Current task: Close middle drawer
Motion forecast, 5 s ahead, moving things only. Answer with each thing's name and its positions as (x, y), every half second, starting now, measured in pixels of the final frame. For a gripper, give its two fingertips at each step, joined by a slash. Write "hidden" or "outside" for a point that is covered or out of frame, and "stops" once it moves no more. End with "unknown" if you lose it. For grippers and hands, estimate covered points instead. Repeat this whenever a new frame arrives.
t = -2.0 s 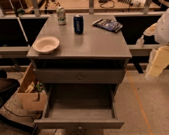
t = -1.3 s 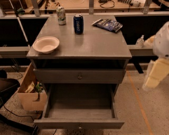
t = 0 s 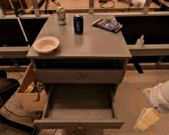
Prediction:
gray wooden drawer with knob: (80, 107) (80, 107) (80, 107) (80, 107) (80, 107) (80, 107) (80, 107) (80, 106) (80, 106) (80, 105) (80, 103)
robot gripper: (143, 91)/(137, 129) (135, 104)/(128, 134) (132, 110)/(126, 134) (129, 115)/(125, 134) (123, 123)/(122, 134) (115, 129)/(115, 134) (111, 131)/(112, 134) (108, 129)/(109, 132) (106, 127)/(107, 130) (104, 126)/(105, 128) (103, 124)/(104, 126)

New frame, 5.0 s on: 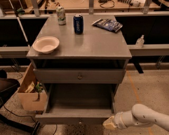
gray wooden drawer with knob: (80, 103) (80, 101) (80, 99) (80, 96) (80, 96) (80, 95) (80, 95) (81, 93) (81, 92) (81, 91) (81, 90)
robot gripper: (103, 124)/(104, 126) (100, 119)/(101, 121) (98, 116)/(100, 118) (98, 111)/(99, 113) (97, 111)/(99, 113) (97, 110)/(98, 112) (97, 109)/(98, 112) (97, 107)/(98, 109) (96, 105)/(97, 107) (96, 103)/(97, 106) (95, 102)/(96, 104)

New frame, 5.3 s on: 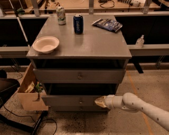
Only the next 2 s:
gray wooden drawer with knob: (81, 89) (81, 88) (81, 86) (81, 85) (81, 84)
robot gripper: (95, 101)/(96, 103) (94, 99)/(95, 101) (94, 98)/(95, 100) (93, 96)/(94, 98) (92, 95)/(93, 97)

